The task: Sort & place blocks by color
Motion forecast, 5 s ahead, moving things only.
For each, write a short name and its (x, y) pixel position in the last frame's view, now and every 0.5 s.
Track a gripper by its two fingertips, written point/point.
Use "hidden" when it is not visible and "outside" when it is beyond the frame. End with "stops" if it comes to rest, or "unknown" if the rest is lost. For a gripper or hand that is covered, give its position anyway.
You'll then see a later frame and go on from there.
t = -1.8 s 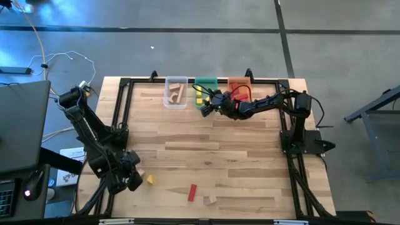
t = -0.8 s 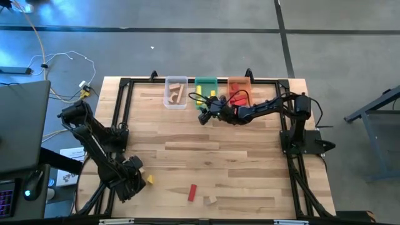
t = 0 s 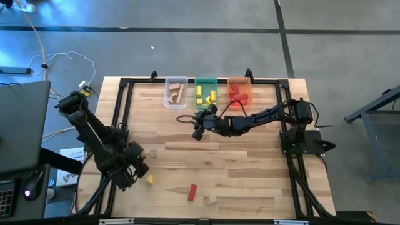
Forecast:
small natural wooden block: (143, 155) (148, 129) (156, 113) (167, 95) (172, 90) (174, 91) stops
robot's left gripper: (141, 153)/(144, 156) (147, 128)/(150, 131) (154, 111)/(158, 114) (164, 97)/(167, 99) (168, 92)/(171, 95) (169, 92)/(174, 96) (174, 97)/(179, 103) (168, 110)/(171, 116) (159, 128)/(160, 135) (156, 140)/(158, 148) (157, 141)/(158, 150)
robot's right gripper: (190, 120)/(194, 114) (188, 136)/(190, 130) (188, 140)/(190, 133) (188, 140)/(190, 133) (188, 140)/(190, 133) (189, 142)/(191, 135) (188, 149)/(189, 142) (185, 161)/(183, 153) (189, 175)/(185, 168) (193, 184)/(188, 178) (191, 188)/(186, 181)

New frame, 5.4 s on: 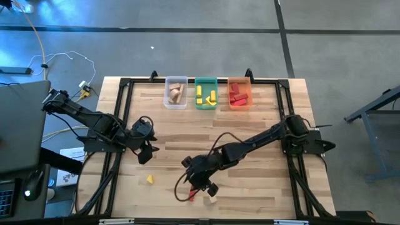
red rectangular block: (192, 193) (192, 193) (192, 193) (192, 192) hidden hidden (211, 123) (219, 112) (231, 98) (238, 93) (239, 96)
robot's left gripper: (157, 140)/(159, 149) (157, 140)/(159, 149) (157, 140)/(159, 149) (157, 140)/(159, 149) (157, 139)/(159, 148) (154, 140)/(157, 148) (155, 143)/(158, 151) (154, 150)/(156, 158) stops
robot's right gripper: (190, 190)/(184, 184) (193, 195)/(187, 190) (195, 195)/(189, 190) (197, 194)/(192, 190) (196, 190)/(194, 188) (197, 163)/(196, 160) (206, 132)/(207, 129) (226, 109)/(227, 107) (234, 96)/(235, 94) (253, 95)/(255, 93) (242, 93)/(245, 92)

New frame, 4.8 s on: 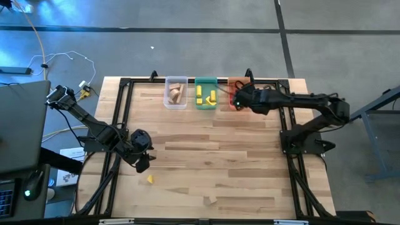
robot's left gripper: (154, 149)/(156, 158) (154, 150)/(156, 158) (152, 156)/(153, 165) (149, 164)/(149, 174) (149, 169)/(149, 179) (148, 171)/(150, 178) (149, 176)/(152, 183) (145, 173)/(149, 179) (142, 174)/(147, 179) (143, 175)/(150, 180) (145, 176)/(152, 181)
robot's right gripper: (249, 94)/(251, 93) (239, 93)/(242, 92) (238, 94)/(244, 92) (233, 96)/(240, 93) (226, 103)/(232, 100) (223, 109)/(230, 104) (222, 112)/(228, 107) stops

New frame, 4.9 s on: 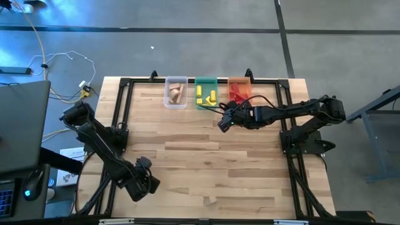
robot's left gripper: (145, 176)/(152, 181) (146, 177)/(153, 182) (147, 175)/(154, 181) (150, 174)/(154, 177) (149, 175)/(152, 178) (151, 175)/(153, 177) (161, 163)/(162, 165) (175, 145)/(176, 147) (197, 127)/(198, 129) (202, 97)/(204, 98) (200, 92)/(202, 93)
robot's right gripper: (223, 115)/(229, 110) (223, 115)/(229, 110) (223, 115)/(229, 110) (223, 115)/(229, 110) (222, 115)/(228, 110) (222, 117)/(228, 112) (221, 121)/(227, 116) (219, 127)/(224, 121) (219, 135)/(224, 129) stops

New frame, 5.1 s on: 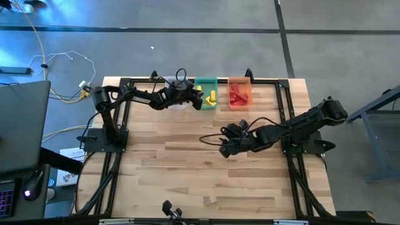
natural wooden wedge block: (210, 200) (210, 200) (210, 200) (210, 200) (210, 200) (210, 200) (210, 200) (209, 199) (207, 196) (205, 194) (193, 167)
robot's left gripper: (201, 92)/(203, 94) (201, 89)/(205, 92) (196, 97)/(199, 102) (185, 121)/(187, 128) (172, 128)/(175, 134) (171, 128)/(174, 134) (172, 126)/(175, 132) (172, 126)/(175, 132) (172, 127)/(175, 133) (172, 131)/(174, 137) (170, 130)/(172, 136)
robot's right gripper: (219, 138)/(224, 132) (219, 140)/(224, 133) (211, 150)/(213, 142) (205, 165)/(205, 155) (204, 178)/(202, 168) (209, 198)/(206, 188) (213, 205)/(209, 196) (211, 205)/(208, 197) (209, 205)/(207, 198) (204, 197)/(203, 192) (191, 172)/(191, 167)

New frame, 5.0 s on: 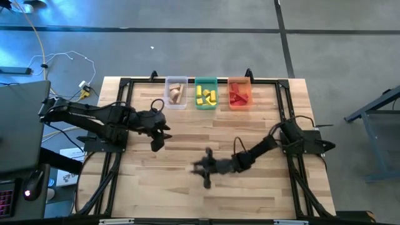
natural wooden wedge block: (193, 167) (178, 134) (176, 103) (175, 94) stops
robot's left gripper: (170, 130)/(172, 136) (165, 127)/(166, 133) (162, 125)/(163, 130) (162, 123)/(163, 129) (162, 124)/(163, 130) (162, 123)/(163, 130) (162, 123)/(163, 130) (162, 119)/(163, 126) (161, 117)/(162, 124) stops
robot's right gripper: (191, 172)/(191, 167) (175, 136)/(176, 132) (175, 104)/(177, 100) (176, 94)/(179, 91) (176, 95)/(179, 92) (172, 94)/(178, 88) (175, 98)/(180, 91) (207, 98)/(211, 91) (235, 101)/(239, 95) (248, 106)/(251, 99) (248, 112)/(251, 105)

